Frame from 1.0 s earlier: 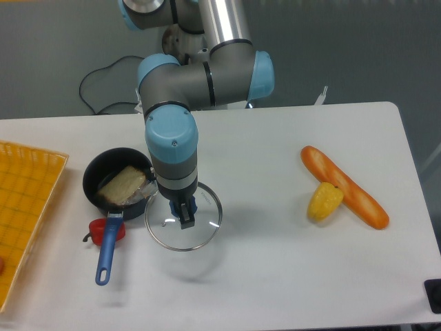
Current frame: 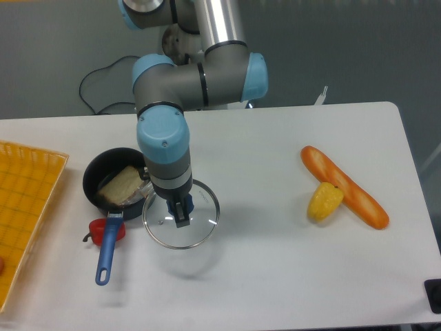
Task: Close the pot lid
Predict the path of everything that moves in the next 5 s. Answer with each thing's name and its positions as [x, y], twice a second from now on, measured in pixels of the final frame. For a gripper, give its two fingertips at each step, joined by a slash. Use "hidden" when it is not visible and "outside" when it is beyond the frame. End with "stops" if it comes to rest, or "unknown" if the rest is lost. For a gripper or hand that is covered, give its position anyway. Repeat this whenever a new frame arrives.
glass pot lid with blue knob: [181, 214] [171, 203] [171, 199] [163, 194] [147, 185] [124, 173] [115, 166] [110, 164] [119, 169] stops
gripper: [183, 220]/[176, 196] [169, 209]/[164, 186] [171, 205]/[166, 181] [176, 206]/[170, 181] [146, 191]/[142, 165] [121, 179]/[118, 154] [110, 172]/[108, 148] [106, 170]/[103, 146] [114, 175]/[111, 151] [115, 176]/[111, 153] [111, 175]/[108, 152]

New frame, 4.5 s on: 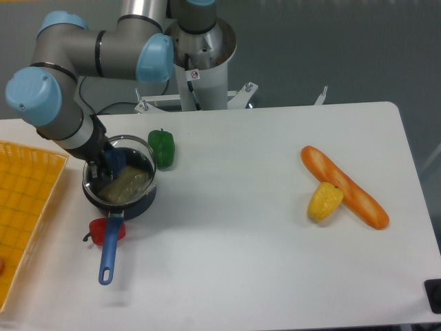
glass pot lid with blue knob: [119, 170] [118, 169] [118, 168] [118, 170] [120, 175] [121, 176] [121, 177] [121, 177] [121, 175] [123, 176] [126, 179]

